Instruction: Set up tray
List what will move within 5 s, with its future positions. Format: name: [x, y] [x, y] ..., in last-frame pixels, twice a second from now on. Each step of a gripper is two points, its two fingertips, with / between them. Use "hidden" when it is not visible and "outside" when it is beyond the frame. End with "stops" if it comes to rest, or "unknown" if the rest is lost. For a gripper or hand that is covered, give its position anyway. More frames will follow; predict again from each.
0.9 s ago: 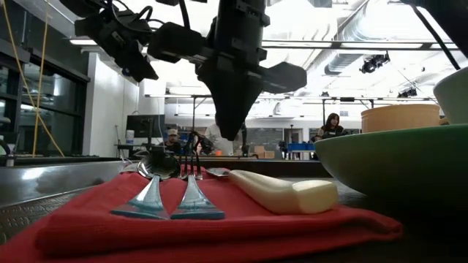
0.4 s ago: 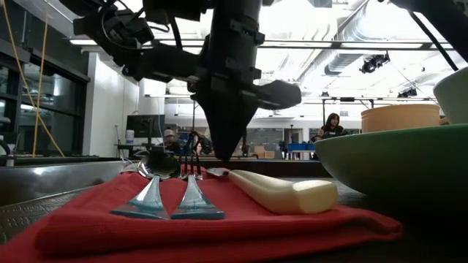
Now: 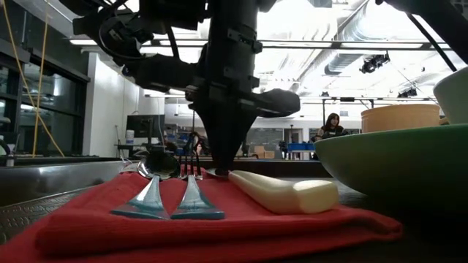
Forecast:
red cloth napkin: [201, 216] [202, 216] [201, 217] [194, 219] [174, 224] [177, 223] stops
spoon with teal handle: [151, 187] [151, 186] [154, 189] [139, 194] [101, 202] stops
fork with teal handle: [194, 192] [195, 192] [197, 193] [187, 196] [159, 205] stops
knife with cream handle: [279, 191] [280, 191] [281, 193] [271, 197] [240, 209] [244, 207] stops
robot's left gripper: [156, 78]/[152, 72] [156, 78]/[152, 72] [157, 78]/[152, 73] [157, 78]/[152, 73] [157, 78]/[152, 73] [157, 78]/[152, 73] [157, 78]/[152, 73] [157, 77]/[153, 72] [142, 44]/[136, 39] [87, 13]/[79, 5] [120, 39]/[115, 32]
robot's right gripper: [218, 169]/[218, 169] [224, 177]/[224, 177] [244, 179]/[244, 179] [256, 183]/[256, 183] [257, 188]/[257, 188] [247, 186]/[247, 186] [252, 187]/[252, 187] [267, 85]/[267, 85] outside outside [326, 43]/[326, 43]

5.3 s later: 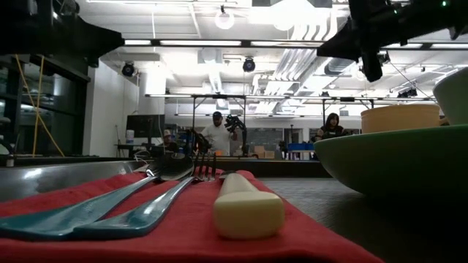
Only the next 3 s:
robot's left gripper: [126, 45]/[123, 39] [142, 59]/[140, 55] [148, 77]/[148, 76] [143, 95]/[143, 95] [135, 117]/[135, 117] [127, 131]/[124, 136] [127, 130]/[125, 134]
robot's right gripper: [315, 51]/[315, 51] [331, 54]/[331, 54] [347, 52]/[347, 52] [355, 56]/[355, 56] [356, 79]/[356, 79] stops

